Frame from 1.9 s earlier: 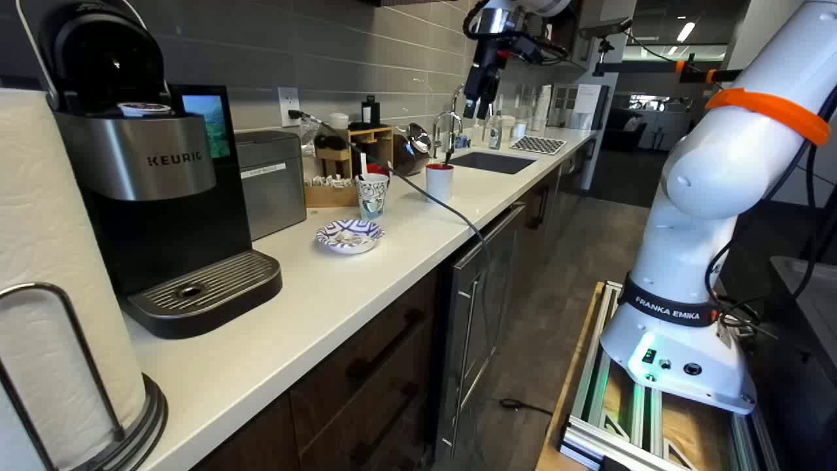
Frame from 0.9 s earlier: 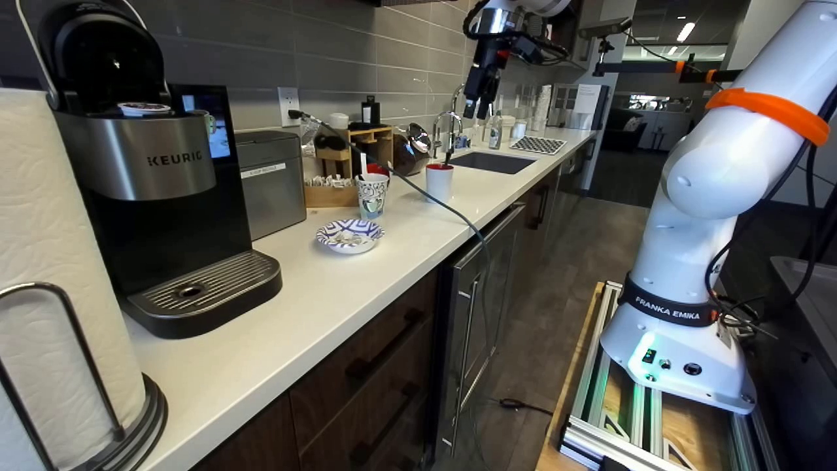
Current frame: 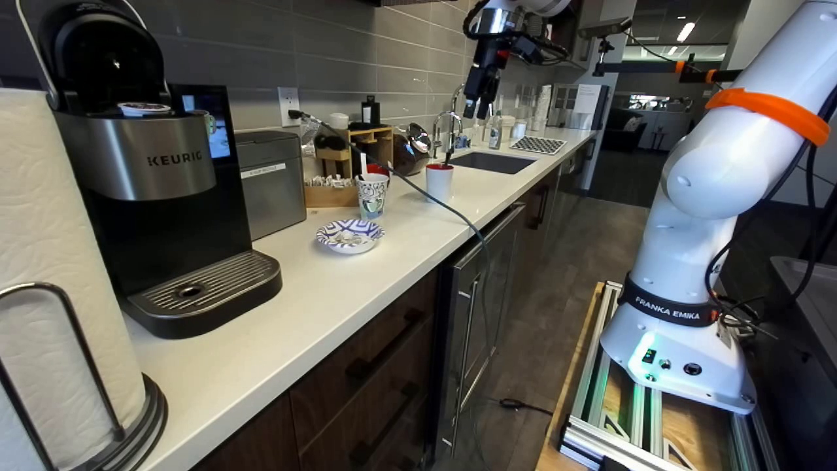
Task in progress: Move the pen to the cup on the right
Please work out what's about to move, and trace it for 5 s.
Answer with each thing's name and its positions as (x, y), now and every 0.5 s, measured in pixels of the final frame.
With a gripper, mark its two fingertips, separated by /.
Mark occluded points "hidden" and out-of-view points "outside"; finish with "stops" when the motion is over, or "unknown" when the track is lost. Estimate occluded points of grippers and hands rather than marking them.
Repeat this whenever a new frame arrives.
gripper: (481, 119)/(469, 119) (481, 119)/(469, 119) (481, 119)/(469, 119) (480, 118)/(468, 118) (448, 68)/(433, 69) (425, 33)/(412, 48) (420, 34)/(410, 52) (420, 34)/(410, 52) (403, 95)/(395, 114) (405, 147)/(384, 166) (404, 150)/(379, 168)

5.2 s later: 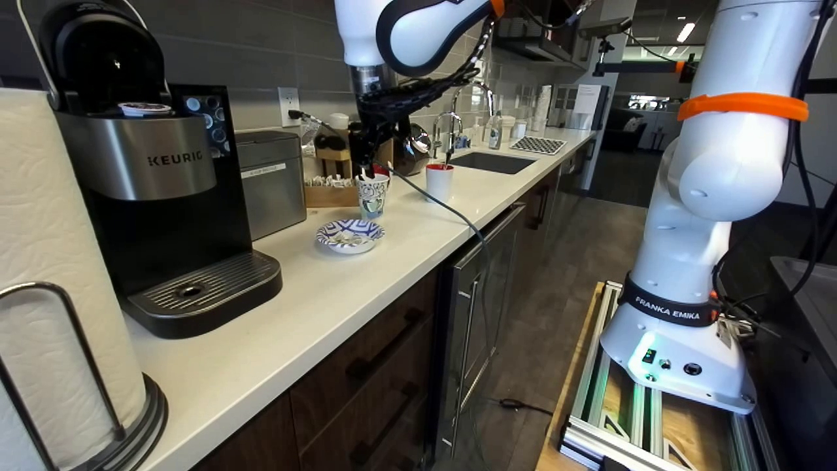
gripper: (399, 157)/(372, 176) (377, 165)/(349, 183) (375, 162)/(347, 178) (378, 165)/(352, 181) (372, 168)/(353, 178) (372, 167)/(358, 176) (376, 169)/(362, 178) (374, 172)/(366, 178) (377, 176)/(377, 176) (382, 172)/(375, 177) (380, 162)/(356, 176)

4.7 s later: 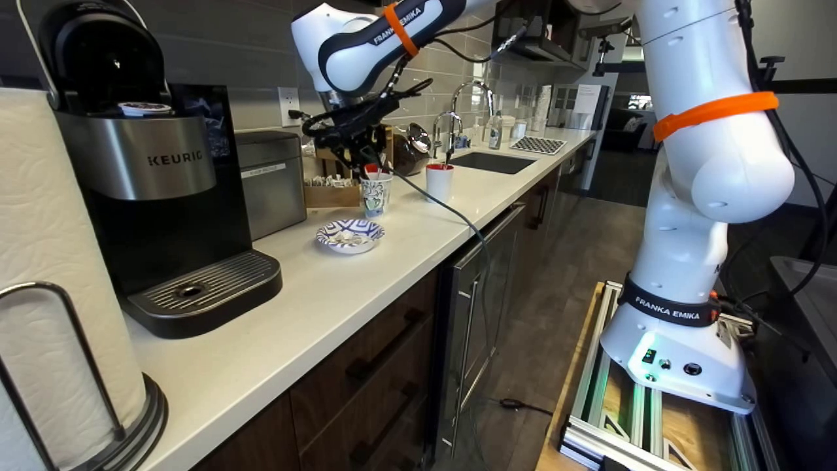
pen: (378, 184) (378, 184) (378, 183) (378, 183) (378, 183) (378, 183) (378, 184) (377, 183) (379, 177) (378, 153) (362, 149)
gripper: (380, 166)/(365, 176) (381, 161)/(353, 178) (376, 173)/(351, 186) (374, 168)/(350, 179) (375, 170)/(356, 179) (373, 172)/(360, 179) (373, 171)/(362, 177) (372, 174)/(369, 176) (371, 164)/(368, 166) (376, 125)/(373, 127) (365, 113)/(362, 114)

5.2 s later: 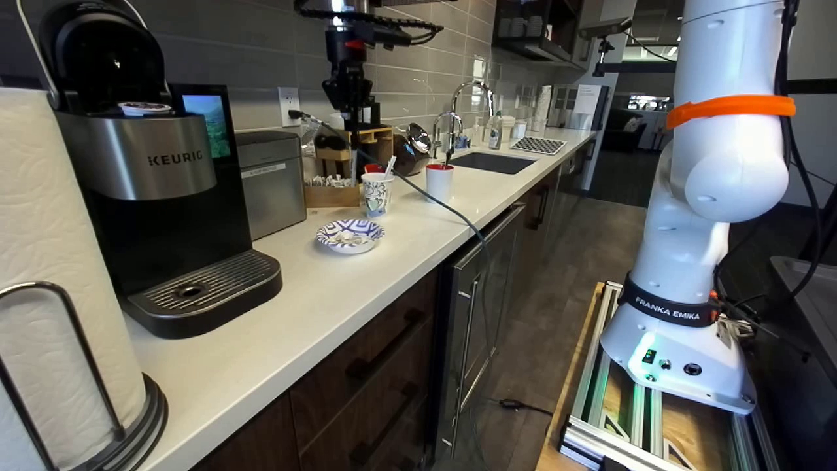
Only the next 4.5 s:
pen: (353, 154) (343, 175) (349, 181) (381, 166) (413, 150) (426, 147) (429, 143) (434, 138) (435, 152) (436, 167)
white plastic utensil: (383, 183) (383, 183) (386, 187) (394, 198) (401, 208) (406, 215) stops
gripper: (355, 130)/(352, 131) (339, 165)/(336, 167) (353, 146)/(350, 148) (416, 120)/(413, 121) (430, 119)/(427, 119) (430, 128)/(426, 129) (433, 123)/(429, 123) (438, 119)/(435, 119) (441, 131)/(433, 132) (443, 119)/(419, 122)

